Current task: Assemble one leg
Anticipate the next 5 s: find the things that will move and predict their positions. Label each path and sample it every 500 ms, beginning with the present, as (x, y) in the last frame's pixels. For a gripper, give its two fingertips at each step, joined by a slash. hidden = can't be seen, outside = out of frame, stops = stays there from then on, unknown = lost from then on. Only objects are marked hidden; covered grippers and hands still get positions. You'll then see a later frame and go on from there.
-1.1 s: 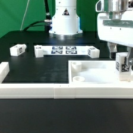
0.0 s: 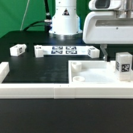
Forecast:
gripper: (110, 62)/outside (117, 62)/(130, 62) (117, 62)/(129, 63) (117, 62)/(125, 64) (120, 61)/(122, 64) (117, 60)/(127, 66) (117, 61)/outside (113, 62)/outside (117, 63)/outside (119, 63)/(131, 63) (118, 62)/(128, 64)

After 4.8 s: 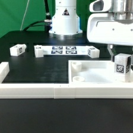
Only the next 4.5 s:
gripper: (118, 62)/(130, 64) (119, 62)/(127, 64) (120, 62)/(126, 64) (114, 61)/outside (112, 62)/outside (112, 63)/outside (118, 63)/(132, 63) (119, 63)/(131, 63) (117, 62)/(127, 63) (119, 60)/(124, 63)

